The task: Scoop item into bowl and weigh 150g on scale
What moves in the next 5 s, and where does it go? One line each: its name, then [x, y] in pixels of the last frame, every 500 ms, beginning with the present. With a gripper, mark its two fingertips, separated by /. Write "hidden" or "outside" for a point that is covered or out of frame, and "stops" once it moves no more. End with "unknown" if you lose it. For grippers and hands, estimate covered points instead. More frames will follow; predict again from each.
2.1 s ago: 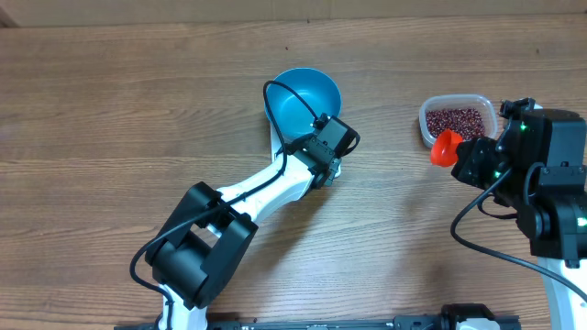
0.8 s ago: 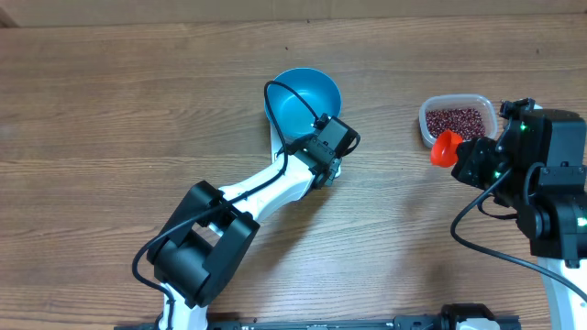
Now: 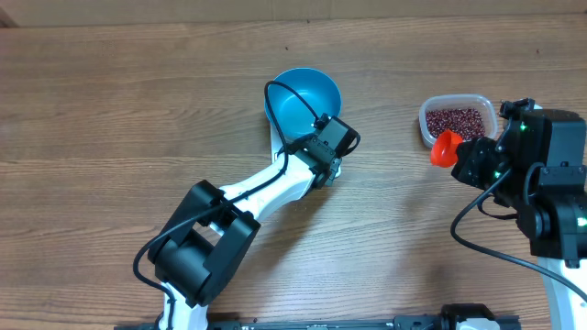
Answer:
robot's left gripper: [312, 158]/[313, 158] [311, 162]/[311, 162] [317, 175]/[317, 175] [283, 154]/[326, 172] [255, 149]/[302, 161] [246, 141]/[294, 156] [247, 149]/[293, 167] [246, 149]/[293, 168] [237, 141]/[285, 159] [239, 141]/[287, 159] [248, 141]/[293, 163]

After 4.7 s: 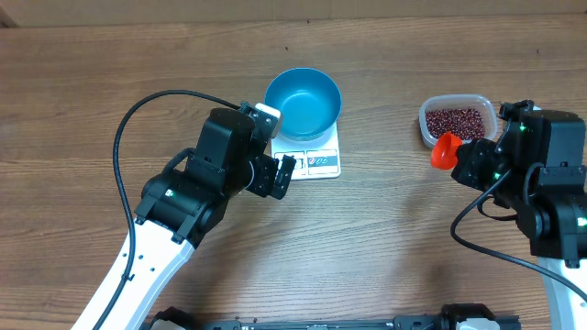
orange measuring scoop: [449, 151] [450, 151] [455, 148] [469, 133] [471, 119] [479, 114] [484, 113] [482, 114] [485, 116] [481, 119] [474, 120]
robot's right gripper: [465, 154]/[465, 154] [465, 154]/[465, 154] [467, 154]/[468, 154] [484, 141]/[485, 141] [473, 119]/[473, 119] [487, 117]/[487, 117] [486, 114]/[486, 114] [482, 114]/[482, 114] [493, 115]/[494, 115] [483, 119]/[483, 119] [482, 119]/[482, 119]

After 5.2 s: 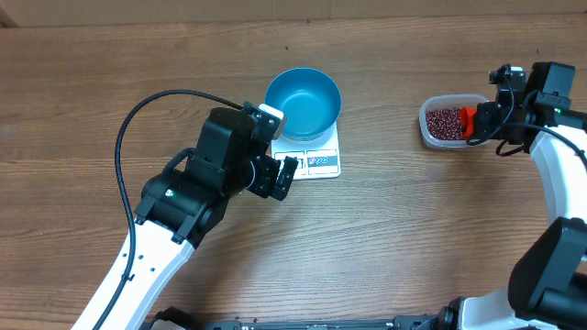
orange measuring scoop: [471, 121] [467, 121] [466, 122] [462, 122] [459, 122] [459, 122] [458, 122] [458, 122] [457, 122] stops
robot's right gripper: [479, 121]/[480, 121] [473, 122]/[473, 122] [471, 122]/[471, 122] [464, 125]/[464, 125] [463, 126]/[463, 126] [464, 127]/[464, 127] [463, 127]/[464, 127] [471, 128]/[471, 128] stops

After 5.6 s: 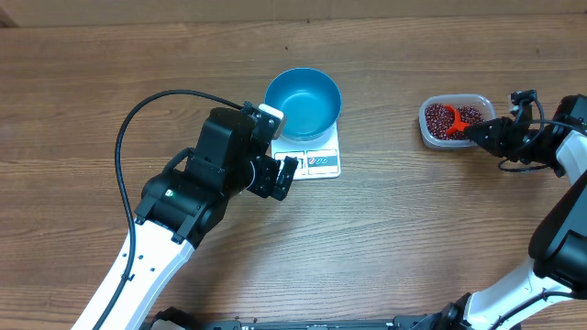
orange measuring scoop: [450, 121] [454, 120] [458, 120] [460, 119] [460, 119] [472, 112] [472, 107] [439, 104] [401, 103] [371, 104] [347, 100]
robot's right gripper: [465, 133]/[465, 133] [464, 132]/[464, 133] [478, 134]/[478, 134] [479, 132]/[479, 132] [480, 134]/[480, 134] [496, 130]/[496, 130] [496, 127]/[496, 127] [461, 121]/[461, 121] [416, 120]/[416, 120] [398, 114]/[398, 114] [377, 106]/[377, 106]

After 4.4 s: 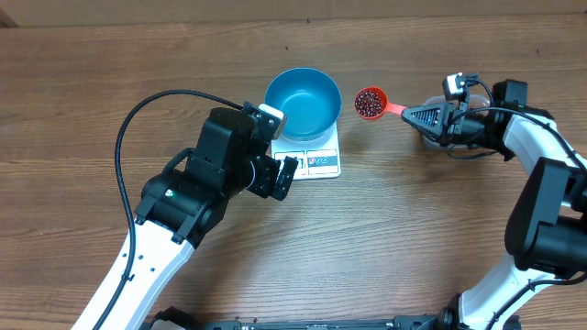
orange measuring scoop: [376, 105] [352, 101] [328, 97] [309, 94] [309, 92] [312, 85] [313, 78] [316, 77] [320, 79] [340, 80] [363, 80]
robot's right gripper: [401, 116]/[401, 116] [382, 107]/[382, 107] [355, 104]/[355, 104] [333, 102]/[333, 102] [334, 100]/[334, 100] [337, 96]/[337, 96] [338, 87]/[338, 87] [340, 84]/[340, 84] [343, 90]/[343, 90] [350, 91]/[350, 91] [371, 81]/[371, 81]

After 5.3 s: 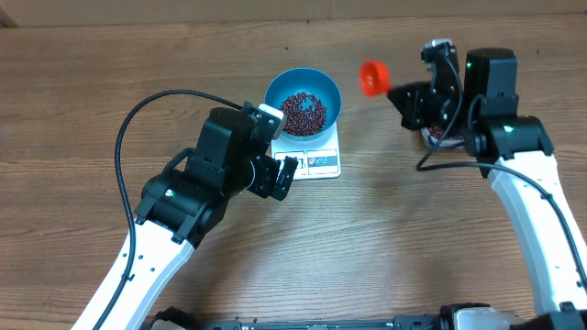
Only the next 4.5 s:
orange measuring scoop: [377, 80] [439, 103] [457, 112] [467, 117] [464, 116] [457, 119] [452, 121] [451, 122] stops
robot's right gripper: [396, 97]/[396, 97] [444, 119]/[444, 119] [468, 124]/[468, 124] [477, 131]/[477, 131] [471, 127]/[471, 127] [460, 131]/[460, 131] [451, 131]/[452, 131] [455, 134]/[455, 134] [457, 136]/[457, 136] [450, 136]/[450, 136]

